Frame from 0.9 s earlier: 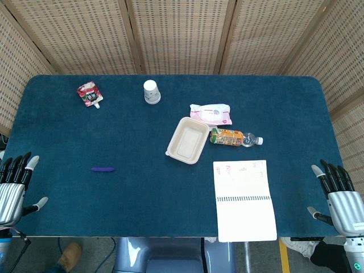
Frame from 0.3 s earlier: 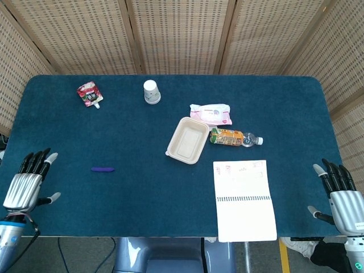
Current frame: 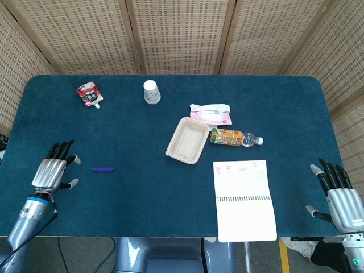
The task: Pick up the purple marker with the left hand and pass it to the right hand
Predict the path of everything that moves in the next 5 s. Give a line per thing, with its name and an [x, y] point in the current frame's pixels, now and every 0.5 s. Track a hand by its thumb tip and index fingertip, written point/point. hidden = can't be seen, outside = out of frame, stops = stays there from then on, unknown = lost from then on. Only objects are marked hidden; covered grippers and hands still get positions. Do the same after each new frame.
purple stick: [103, 169] [103, 169] [103, 169] [103, 169] [103, 169] [104, 169] [104, 167] [125, 159] [159, 159] [185, 162] [196, 164]
left hand: [77, 180]/[79, 163] [92, 171]/[93, 162] [93, 172]/[95, 165] [95, 172]/[97, 166] [96, 172]/[98, 167] [97, 172]/[98, 167] [97, 170]/[98, 164] [120, 162]/[121, 157] [155, 162]/[156, 157] [179, 164]/[181, 160] [190, 167]/[192, 162]
right hand: [307, 206]/[311, 165] [308, 205]/[312, 164] [308, 205]/[312, 164] [308, 205]/[312, 164] [308, 205]/[312, 164] [307, 205]/[312, 164] [306, 206]/[309, 166] [298, 196]/[300, 162] [275, 182]/[275, 156] [247, 171]/[245, 153] [231, 169]/[228, 156]

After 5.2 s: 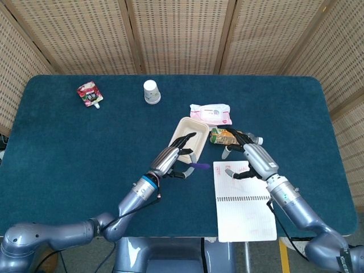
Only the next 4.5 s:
purple stick: [200, 165] [202, 166] [202, 166] [202, 167] [202, 167] [201, 166] [200, 165] [201, 164] [210, 161] [224, 158]
left hand: [193, 168]/[195, 163] [196, 168]/[198, 164] [196, 168]/[198, 163] [196, 168]/[198, 164] [196, 168]/[198, 164] [196, 168]/[198, 163] [195, 167]/[198, 163] [194, 166]/[196, 161] [178, 153]/[182, 151] [156, 137]/[162, 139]
right hand: [226, 170]/[223, 158] [218, 173]/[215, 162] [214, 172]/[211, 163] [210, 170]/[208, 163] [209, 170]/[206, 164] [208, 169]/[205, 164] [209, 167]/[206, 163] [210, 165]/[207, 162] [221, 159]/[217, 157] [235, 152]/[231, 151]

